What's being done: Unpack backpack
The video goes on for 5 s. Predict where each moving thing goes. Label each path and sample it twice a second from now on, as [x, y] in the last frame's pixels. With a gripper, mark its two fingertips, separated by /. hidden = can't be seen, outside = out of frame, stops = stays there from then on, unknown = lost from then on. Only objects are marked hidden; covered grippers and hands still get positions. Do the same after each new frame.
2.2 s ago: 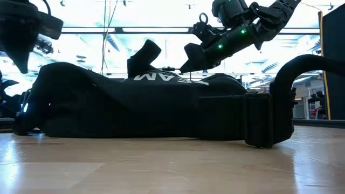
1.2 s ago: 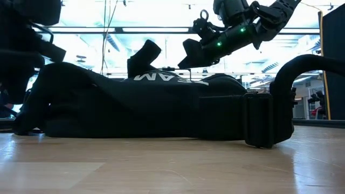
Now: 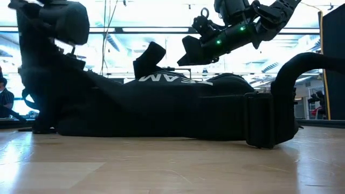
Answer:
black backpack with white lettering: [161, 103] [181, 102] [202, 101] [210, 101] [211, 101] [211, 101] [211, 102] [212, 103] stops
robot's left gripper: [43, 110]/[43, 110] [97, 53]/[97, 53] [125, 42]/[125, 42] [135, 41]/[135, 41] [138, 39]/[138, 39] [139, 47]/[139, 47] [137, 49]/[137, 49] [124, 43]/[124, 43] [122, 67]/[121, 67] [122, 67]/[122, 70] [133, 77]/[132, 83]
robot's right gripper: [177, 64]/[178, 64] [165, 48]/[165, 48] [159, 22]/[160, 24] [135, 39]/[139, 42] [124, 42]/[129, 45] [125, 45]/[130, 48] [131, 57]/[132, 57] [132, 59]/[132, 59] [132, 60]/[132, 60] [132, 60]/[132, 60] [129, 56]/[129, 56]

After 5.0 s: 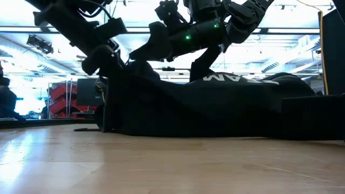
black backpack with white lettering: [214, 103] [218, 102] [217, 101] [202, 100] [187, 99] [177, 98] [170, 98] [164, 96] [164, 90] [163, 93] [162, 96]
robot's left gripper: [134, 78]/[133, 83] [134, 84]/[135, 87] [129, 85]/[129, 85] [96, 85]/[96, 85] [84, 88]/[84, 88] [63, 94]/[62, 94] [65, 93]/[62, 92] [80, 69]/[78, 67] [102, 40]/[99, 38] [87, 50]/[80, 44] [126, 6]/outside
robot's right gripper: [129, 56]/[129, 56] [129, 46]/[129, 46] [158, 42]/[158, 42] [221, 33]/[221, 33] [293, 56]/[293, 56] [298, 75]/[298, 75] [252, 62]/[249, 63] [222, 75]/[221, 72] [210, 73]/[211, 70] [209, 72]/[210, 69] [206, 69]/[207, 67]

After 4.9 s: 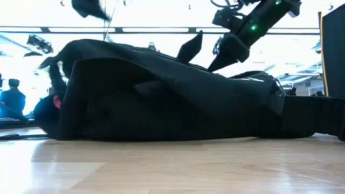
robot's left gripper: [115, 17]/[108, 6] [157, 21]/[155, 16] [175, 3]/outside outside outside outside [154, 53]/[160, 50] [144, 63]/[150, 62] [141, 68]/[145, 69] [148, 76]/[149, 82] [166, 38]/[166, 34]
robot's right gripper: [208, 70]/[209, 68] [204, 67]/[205, 66] [203, 65]/[204, 64] [202, 63]/[203, 63] [202, 63]/[203, 63] [201, 61]/[203, 61] stops

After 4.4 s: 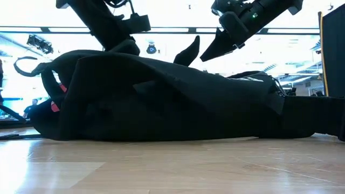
black backpack with white lettering: [161, 99] [161, 99] [161, 99] [161, 99] [161, 99] [161, 99] [161, 99] [162, 99] [164, 101] [168, 103] [171, 104]
robot's left gripper: [145, 77]/[147, 82] [165, 40]/[168, 38] [160, 57]/[158, 52] [169, 52]/[168, 45] [168, 49]/[167, 40] [174, 55]/[172, 46] [171, 68]/[169, 63] [155, 80]/[156, 83] [154, 79]/[154, 84] [152, 81]/[153, 86] [148, 86]/[148, 92]
robot's right gripper: [200, 60]/[201, 60] [199, 61]/[201, 61] [199, 61]/[201, 61] [199, 61]/[200, 61] [199, 61]/[200, 61] [199, 61]/[200, 61] [199, 60]/[200, 60] [199, 60]/[200, 60] [191, 39]/[190, 42] [173, 82]/[174, 82] [183, 89]/[185, 89]

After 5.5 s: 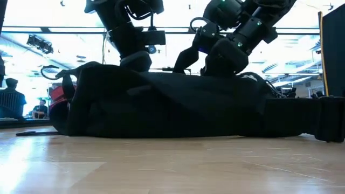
black backpack with white lettering: [172, 103] [174, 103] [175, 103] [180, 102] [181, 101] [181, 101] [188, 100] [195, 99] [201, 97] stops
robot's left gripper: [152, 85]/[153, 90] [155, 84]/[156, 89] [156, 83]/[158, 88] [159, 82]/[161, 86] [161, 82]/[163, 86] [152, 86]/[153, 91] [152, 86]/[153, 90] [152, 86]/[153, 90] [154, 85]/[156, 89] stops
robot's right gripper: [194, 102]/[192, 103] [185, 102]/[187, 104] [180, 97]/[185, 99] [201, 113]/[203, 116] [194, 126]/[194, 127] [187, 80]/[187, 80] [227, 101]/[226, 101] [258, 104]/[241, 108] [284, 112]/[259, 116] [271, 127]/[253, 130] [242, 119]/[242, 119]

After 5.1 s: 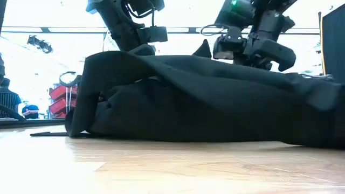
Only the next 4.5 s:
black backpack with white lettering: [199, 100] [198, 101] [198, 101] [192, 99] [186, 96] [199, 101] [209, 105] [205, 107] stops
robot's left gripper: [155, 86]/[157, 89] [164, 61]/[166, 63] [172, 72]/[170, 72] [169, 95]/[162, 87] [176, 82]/[166, 79] [134, 95]/[120, 97] [142, 103]/[130, 112] [154, 103]/[143, 112] [145, 91]/[135, 100] [154, 93]/[144, 99]
robot's right gripper: [234, 110]/[234, 110] [209, 44]/[209, 44] [229, 57]/[229, 57] [243, 91]/[243, 91] [251, 93]/[250, 93] [313, 101]/[293, 102] [318, 120]/[293, 118] [286, 119]/[268, 116] [273, 117]/[257, 114] [273, 116]/[257, 114]

